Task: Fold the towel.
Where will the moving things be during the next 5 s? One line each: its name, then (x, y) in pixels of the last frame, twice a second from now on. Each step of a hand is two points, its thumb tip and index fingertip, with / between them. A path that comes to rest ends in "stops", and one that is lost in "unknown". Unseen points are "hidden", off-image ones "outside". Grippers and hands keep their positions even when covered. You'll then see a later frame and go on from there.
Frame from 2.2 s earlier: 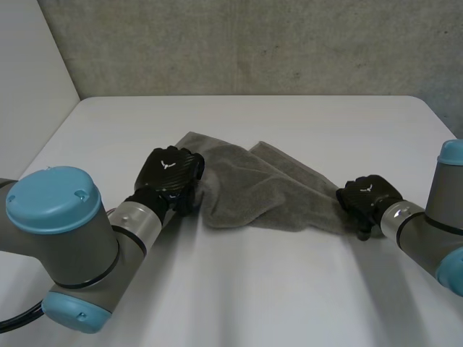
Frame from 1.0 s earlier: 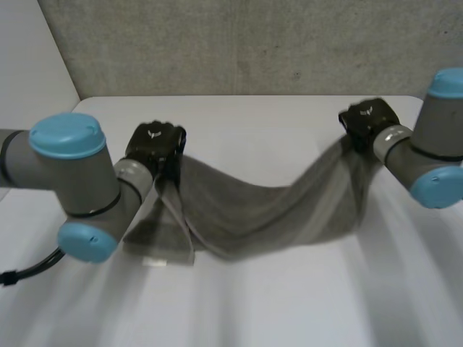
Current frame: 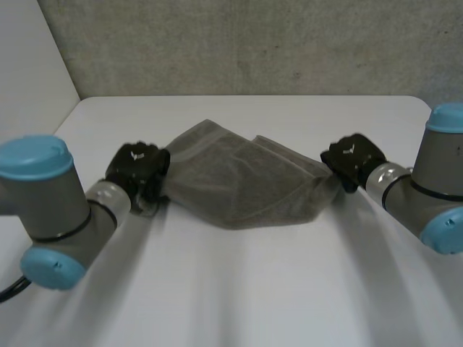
grey towel: (242, 179) (255, 186) (263, 177) (252, 175) (240, 172) (240, 174) (239, 175) (246, 177) (258, 179) (265, 179) (269, 179)
left robot hand: (153, 200)/(163, 179) (137, 189)/(147, 166) (136, 152)/(145, 129) (155, 151)/(160, 133) (157, 155)/(162, 137) (156, 158)/(161, 141) (155, 162)/(161, 145) (158, 170)/(164, 152) (165, 181)/(171, 161) (164, 183)/(175, 151) (173, 220)/(190, 171)
right robot hand: (349, 189)/(332, 171) (396, 174)/(377, 154) (402, 129)/(386, 109) (362, 132)/(350, 106) (354, 148)/(339, 103) (323, 170)/(308, 136) (291, 192)/(276, 168) (303, 192)/(289, 172) (344, 177)/(329, 157) (370, 162)/(356, 144) (376, 159)/(362, 141)

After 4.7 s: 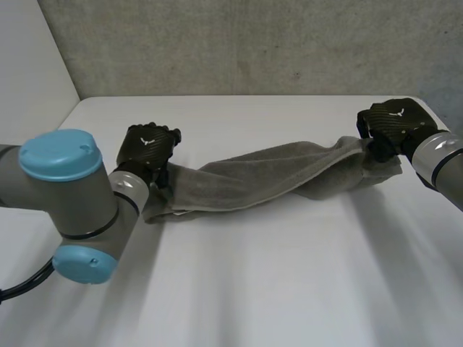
grey towel: (268, 179) (269, 179) (275, 177) (279, 175) (274, 134) (278, 189) (284, 203) stops
left robot hand: (162, 183)/(176, 142) (181, 245)/(198, 191) (177, 211)/(188, 178) (172, 193)/(178, 173) (131, 116)/(137, 86) (133, 145)/(144, 119) (138, 222)/(157, 192) (138, 248)/(159, 213) (138, 250)/(157, 217) (141, 239)/(158, 211) (144, 224)/(158, 203)
right robot hand: (377, 155)/(364, 137) (375, 161)/(361, 143) (378, 158)/(364, 140) (383, 152)/(369, 134) (415, 82)/(398, 58) (393, 143)/(372, 127) (396, 156)/(380, 143) (396, 167)/(381, 152) (393, 173)/(378, 158) (391, 177)/(375, 162) (388, 180)/(372, 165)

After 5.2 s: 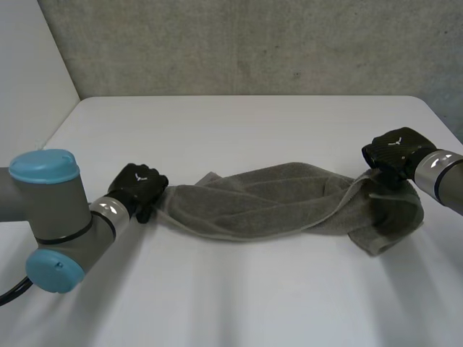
grey towel: (287, 204) (281, 148) (274, 91) (264, 121) (261, 178) (266, 185) (266, 185) (266, 185) (266, 185) (266, 189) (266, 202)
left robot hand: (145, 218)/(158, 200) (123, 128)/(134, 117) (101, 38)/(110, 33) (105, 99)/(114, 88) (116, 201)/(128, 179) (113, 205)/(124, 183) (110, 202)/(121, 180) (110, 204)/(121, 181) (111, 205)/(122, 182) (100, 201)/(112, 178) (72, 191)/(87, 167)
right robot hand: (387, 181)/(371, 166) (396, 108)/(383, 97) (406, 34)/(395, 28) (390, 108)/(375, 96) (377, 225)/(356, 199) (384, 249)/(360, 214) (378, 254)/(356, 222) (380, 248)/(360, 222) (381, 245)/(362, 223) (393, 244)/(375, 224) (425, 244)/(403, 229)

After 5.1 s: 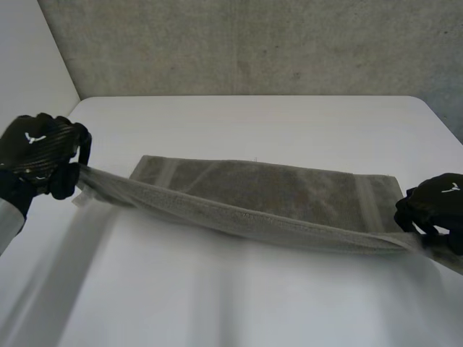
grey towel: (266, 205) (266, 200) (266, 195) (266, 195) (266, 196) (270, 198) (275, 200) (277, 203) (270, 204) stops
left robot hand: (67, 189)/(82, 165) (116, 171)/(124, 153) (139, 161)/(144, 146) (143, 164)/(148, 112) (140, 199)/(152, 132) (139, 204)/(151, 134) (138, 200)/(148, 128) (143, 197)/(152, 123) (168, 200)/(179, 125) (175, 204)/(187, 130) (177, 209)/(191, 134)
right robot hand: (431, 244)/(409, 230) (389, 197)/(371, 181) (366, 177)/(351, 161) (396, 155)/(375, 108) (412, 212)/(385, 161) (381, 203)/(355, 159) (340, 173)/(316, 137) (310, 157)/(285, 124) (322, 200)/(290, 146) (337, 223)/(308, 177) (352, 241)/(329, 210)

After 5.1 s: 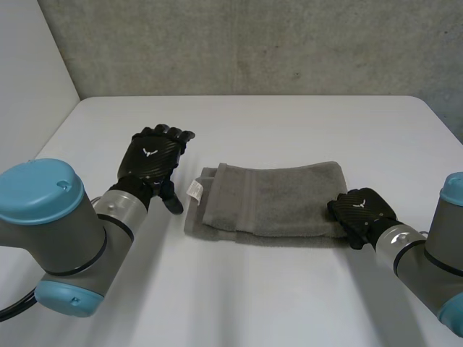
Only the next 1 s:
grey towel: (269, 205) (254, 204) (239, 203)
left robot hand: (178, 210)/(192, 135) (181, 199)/(191, 125) (184, 188)/(191, 114)
right robot hand: (355, 245)/(333, 217) (318, 227)/(295, 183) (282, 210)/(256, 150)

